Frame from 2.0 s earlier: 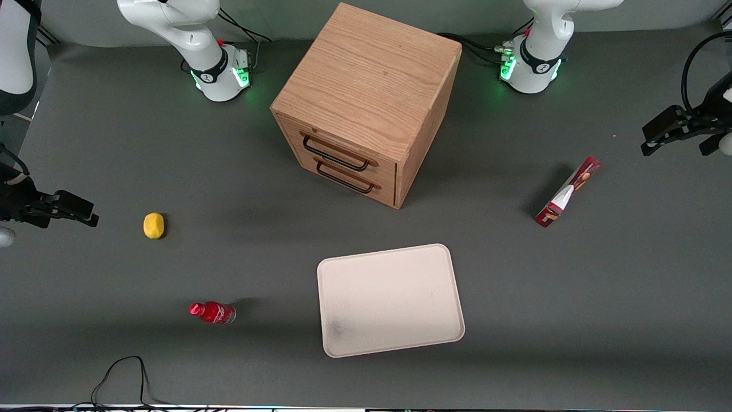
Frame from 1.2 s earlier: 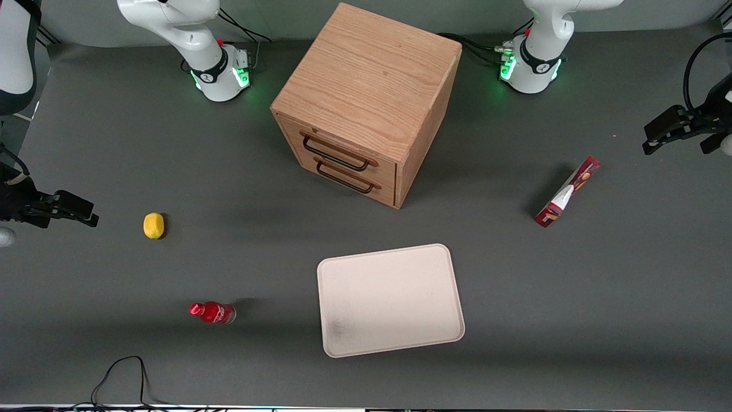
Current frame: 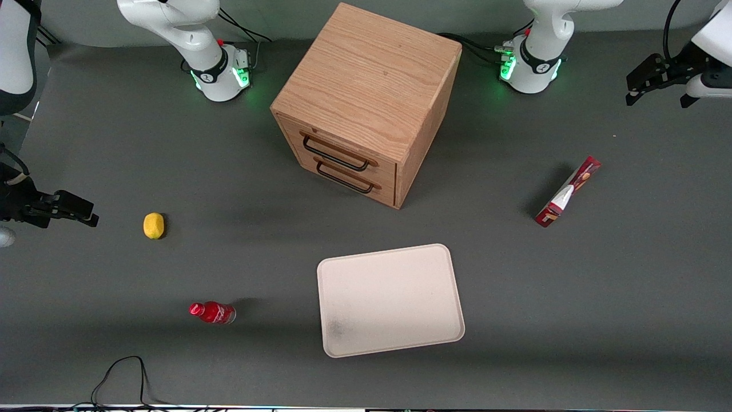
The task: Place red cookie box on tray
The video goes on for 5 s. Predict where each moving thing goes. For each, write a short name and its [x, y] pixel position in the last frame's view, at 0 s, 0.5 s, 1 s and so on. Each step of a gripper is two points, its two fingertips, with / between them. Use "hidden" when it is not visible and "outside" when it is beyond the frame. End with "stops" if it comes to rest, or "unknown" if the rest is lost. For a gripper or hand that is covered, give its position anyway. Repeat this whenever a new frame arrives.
red cookie box: [567, 192] [567, 192] [567, 192] [567, 192] [567, 192] [567, 192] [567, 192] [567, 192] [567, 191] [570, 190] [592, 183]
gripper: [628, 103]/[679, 104] [628, 98]/[677, 112] [637, 95]/[681, 122] [610, 123]/[647, 148] [581, 146]/[612, 168] [563, 161]/[590, 183] [558, 175]/[583, 196] [553, 179]/[578, 200] [561, 187]/[572, 195] [567, 190]/[568, 191] [590, 182]/[591, 183]

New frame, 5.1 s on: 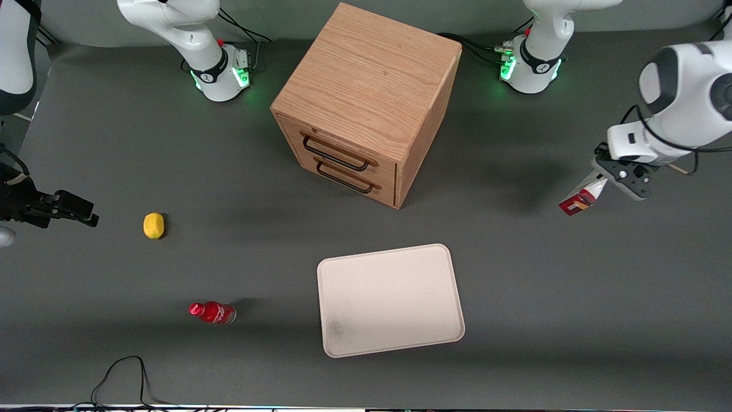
red cookie box: [599, 181] [625, 172] [650, 163] [653, 166] [639, 178] [583, 213] [518, 232] [467, 240] [455, 255] [446, 269] [441, 279]
gripper: [600, 177]/[601, 178] [635, 163]/[637, 164] [650, 161]/[652, 162] [648, 166]/[650, 165] [635, 177]/[637, 177] [577, 215]/[579, 215] [514, 235]/[516, 235] [462, 241]/[464, 240] [453, 254]/[455, 253] [446, 270]/[447, 269] [440, 279]/[441, 279]

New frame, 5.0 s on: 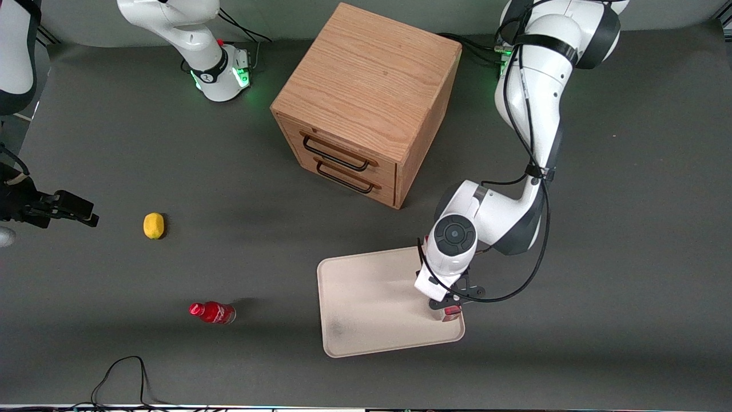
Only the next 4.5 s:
gripper: [440, 279]/[441, 279] [438, 283]/[439, 282] [436, 284]/[444, 282] [425, 288]/[456, 280] [445, 259]/[485, 250] [473, 209]/[521, 200] [519, 207]/[569, 201] [623, 184]/[676, 179] [637, 163]/[690, 158] [640, 159]/[694, 155]

